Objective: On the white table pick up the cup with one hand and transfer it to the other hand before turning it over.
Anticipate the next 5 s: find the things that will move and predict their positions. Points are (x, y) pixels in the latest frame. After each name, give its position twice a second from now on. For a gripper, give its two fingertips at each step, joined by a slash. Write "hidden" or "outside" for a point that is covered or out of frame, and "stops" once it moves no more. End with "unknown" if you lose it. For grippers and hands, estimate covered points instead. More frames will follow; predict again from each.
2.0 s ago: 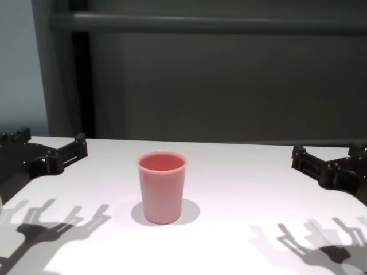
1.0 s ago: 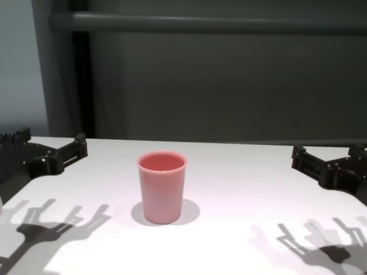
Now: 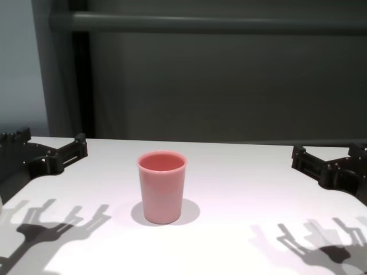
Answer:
robot's left gripper: (27, 126)/(79, 132) (27, 126)/(79, 132) (27, 126)/(79, 132) (27, 126)/(79, 132) (27, 126)/(79, 132) (27, 126)/(79, 132) (27, 126)/(79, 132) (28, 123)/(80, 130) (29, 108)/(79, 121) (39, 92)/(83, 117) (70, 92)/(100, 131)

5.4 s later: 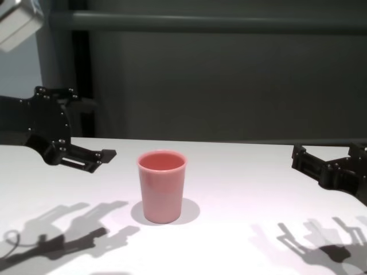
robot's left gripper: (98, 100)/(115, 146) (124, 111)/(128, 162) (143, 126)/(137, 178) (156, 138)/(142, 188) (163, 149)/(143, 197) (167, 159)/(144, 205) (170, 164)/(144, 209) (169, 173)/(144, 214) (165, 185)/(148, 214) (160, 192)/(152, 205) (158, 188)/(156, 193)

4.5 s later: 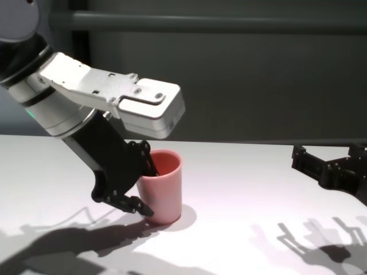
pink plastic cup: (160, 187) (162, 182) (170, 155) (183, 113) (189, 75) (200, 38) (218, 26) (237, 14) (245, 9) (245, 18) (245, 18)
robot's left gripper: (160, 192)/(152, 205) (158, 188)/(156, 193) (170, 161)/(169, 165) (186, 123)/(186, 126) (198, 79)/(199, 82) (212, 42)/(214, 44) (232, 21)/(233, 23) (249, 10)/(251, 12) (257, 10)/(259, 12) (258, 15)/(260, 17) (258, 15)/(260, 17)

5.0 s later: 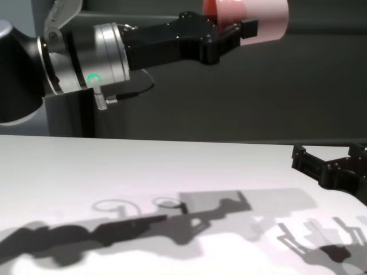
robot's right gripper: (298, 142)/(351, 142) (296, 141)/(349, 141) (289, 132)/(341, 135) (283, 112)/(326, 127) (287, 79)/(313, 111) (293, 42)/(301, 85) (295, 13)/(293, 61) outside/(294, 46) outside/(287, 39) outside/(283, 33) outside/(280, 30)

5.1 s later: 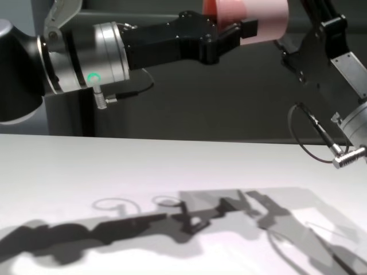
robot's right gripper: outside/(279, 30) outside/(270, 30) outside/(261, 29) outside/(254, 30) outside/(253, 28) outside/(254, 26) outside/(255, 22) stops

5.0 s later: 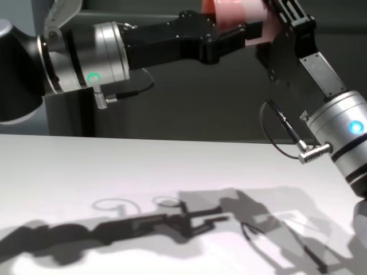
pink plastic cup: (244, 19) (244, 19) (244, 19) (244, 19) (244, 19) (244, 19) (244, 19) (244, 19) (244, 19) (242, 22) (236, 36)
robot's left gripper: (258, 12)/(265, 18) (248, 9)/(267, 24) (225, 14)/(251, 34) (195, 24)/(224, 44) (146, 34)/(182, 52) (98, 55)/(140, 68) (60, 84)/(108, 93) (33, 109)/(84, 113) (27, 115)/(79, 115) stops
robot's right gripper: outside/(255, 22) outside/(255, 22) outside/(255, 21) outside/(255, 21) outside/(255, 21) outside/(255, 21) outside/(255, 21) outside/(255, 21) outside/(255, 21) outside/(253, 24) (234, 14)/(239, 44)

